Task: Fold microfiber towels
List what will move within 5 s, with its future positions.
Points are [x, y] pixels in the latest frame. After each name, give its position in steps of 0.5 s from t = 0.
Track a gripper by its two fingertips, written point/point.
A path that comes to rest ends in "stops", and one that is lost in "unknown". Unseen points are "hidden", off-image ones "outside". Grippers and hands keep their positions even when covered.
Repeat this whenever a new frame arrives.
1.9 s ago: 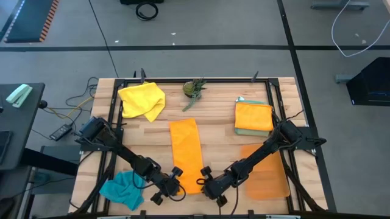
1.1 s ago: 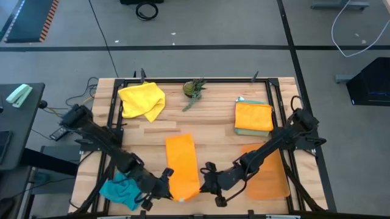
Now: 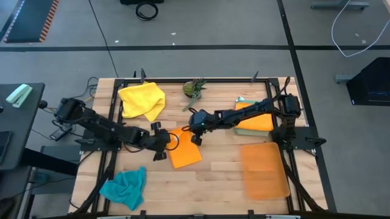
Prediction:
orange microfiber towel: [183, 148] [182, 142] [180, 139] [179, 138] [179, 137] [180, 136] [181, 136] [181, 136] [181, 136] [183, 137] [184, 138]
robot's left gripper: [170, 140]/[170, 140] [167, 136]/[168, 137] [163, 133]/[163, 133] [161, 127]/[163, 131] [169, 129]/[169, 130] [167, 127]/[167, 127] [175, 127]/[175, 127] [182, 149]/[182, 149] [182, 151]/[182, 152] [183, 152]/[183, 152] [175, 154]/[175, 155]
robot's right gripper: [189, 130]/[189, 129] [186, 124]/[186, 123] [181, 121]/[182, 120] [181, 119]/[182, 117] [185, 127]/[186, 122] [195, 140]/[195, 140] [192, 133]/[192, 133] [183, 122]/[183, 122] [186, 119]/[186, 119] [187, 120]/[187, 120] [193, 127]/[193, 127]

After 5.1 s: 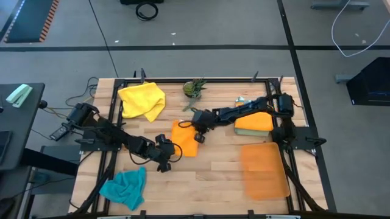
orange microfiber towel: [185, 138] [183, 142] [183, 144] [182, 145] [182, 145] [182, 145] [182, 145] [183, 146] [191, 138] [220, 122] [252, 116]
robot's left gripper: [173, 153]/[173, 153] [168, 146]/[168, 146] [177, 160]/[177, 160] [174, 162]/[174, 162] [163, 151]/[164, 154] [160, 152]/[165, 152] [165, 151]/[170, 151] [167, 151]/[169, 151] [179, 139]/[179, 139] [209, 121]/[209, 121] [237, 115]/[237, 115]
robot's right gripper: [197, 131]/[197, 131] [201, 136]/[201, 136] [184, 128]/[184, 128] [186, 124]/[186, 124] [194, 137]/[196, 135] [192, 137]/[197, 130] [192, 138]/[196, 132] [192, 139]/[193, 137] [199, 133]/[199, 133] [234, 113]/[234, 113] [261, 110]/[261, 110]

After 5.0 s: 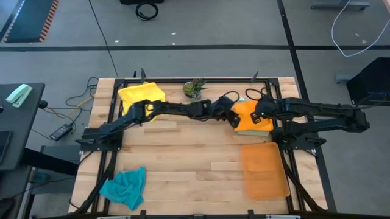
teal microfiber towel: [125, 189] [125, 189] [125, 189] [125, 189] [125, 189] [125, 189] [125, 189] [125, 189] [125, 189] [138, 181] [155, 171]
robot's left gripper: [237, 115]/[237, 115] [239, 110]/[239, 111] [234, 109]/[237, 113] [241, 117]/[242, 121] [240, 125]/[241, 126] [210, 122]/[211, 125] [164, 146]/[164, 154] [144, 159]/[146, 167] [138, 167]/[143, 173] [141, 170]/[145, 175] [154, 169]/[154, 170]
robot's right gripper: [261, 110]/[261, 110] [266, 111]/[266, 111] [265, 111]/[268, 111] [261, 111]/[267, 109] [263, 120]/[263, 120] [251, 114]/[251, 114] [222, 133]/[223, 131] [209, 147]/[210, 144] [208, 148]/[209, 145] stops

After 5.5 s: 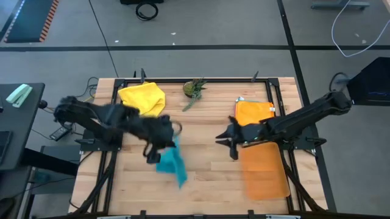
teal microfiber towel: [171, 161] [177, 169] [179, 172] [179, 172] [178, 172] [177, 173] [177, 171] [182, 170] [183, 167] [184, 165] [184, 162]
robot's left gripper: [175, 147]/[175, 147] [157, 175]/[157, 175] [153, 184]/[153, 184] [154, 185]/[153, 185] [157, 180]/[156, 184] [150, 184]/[149, 189] [148, 186]/[147, 187] [151, 173]/[151, 174] [154, 132]/[154, 133] [154, 152]/[154, 152] [153, 184]/[153, 184]
robot's right gripper: [215, 142]/[216, 138] [219, 137]/[219, 133] [206, 181]/[202, 172] [200, 191]/[196, 183] [198, 184]/[197, 183] [198, 182]/[198, 182] [201, 179]/[200, 178] [208, 158]/[208, 157] [210, 114]/[210, 114] [214, 155]/[214, 155] [211, 189]/[211, 189]

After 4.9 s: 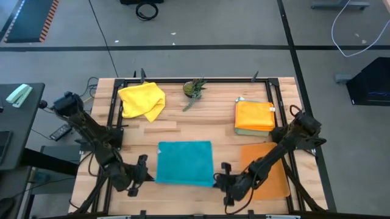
teal microfiber towel: [185, 163] [182, 159] [183, 156] [183, 156] [183, 156] [181, 157] [179, 158] [177, 159] [179, 161] [179, 161] [182, 160]
robot's left gripper: [154, 181]/[154, 181] [153, 161]/[153, 161] [156, 149]/[156, 150] [159, 150]/[160, 156] [167, 154]/[167, 155] [165, 168]/[165, 169] [168, 162]/[168, 162] [167, 170]/[168, 171] [171, 154]/[171, 154] [171, 143]/[171, 143] [166, 153]/[166, 153]
robot's right gripper: [214, 186]/[214, 186] [208, 157]/[208, 157] [206, 147]/[206, 146] [202, 153]/[206, 147] [200, 170]/[200, 169] [206, 145]/[206, 145] [198, 157]/[198, 157] [198, 142]/[198, 142] [194, 157]/[194, 157] [185, 181]/[185, 181] [201, 168]/[201, 168]

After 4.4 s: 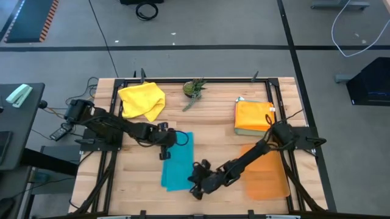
teal microfiber towel: [179, 161] [181, 160] [184, 158] [186, 157] stops
robot's left gripper: [173, 143]/[173, 143] [165, 147]/[165, 148] [161, 151]/[161, 152] [163, 149]/[163, 150] [163, 162]/[163, 162] [161, 163]/[160, 167] [160, 163]/[158, 169] [160, 164]/[158, 168] [160, 162]/[159, 165] [160, 162]/[160, 162] [155, 154]/[155, 154]
robot's right gripper: [188, 178]/[188, 178] [197, 173]/[197, 173] [204, 163]/[204, 163] [204, 169]/[204, 169] [211, 155]/[211, 155] [213, 165]/[213, 162] [212, 168]/[212, 163] [213, 166]/[212, 161] [213, 165]/[213, 161] [213, 163]/[213, 163] [208, 164]/[208, 164]

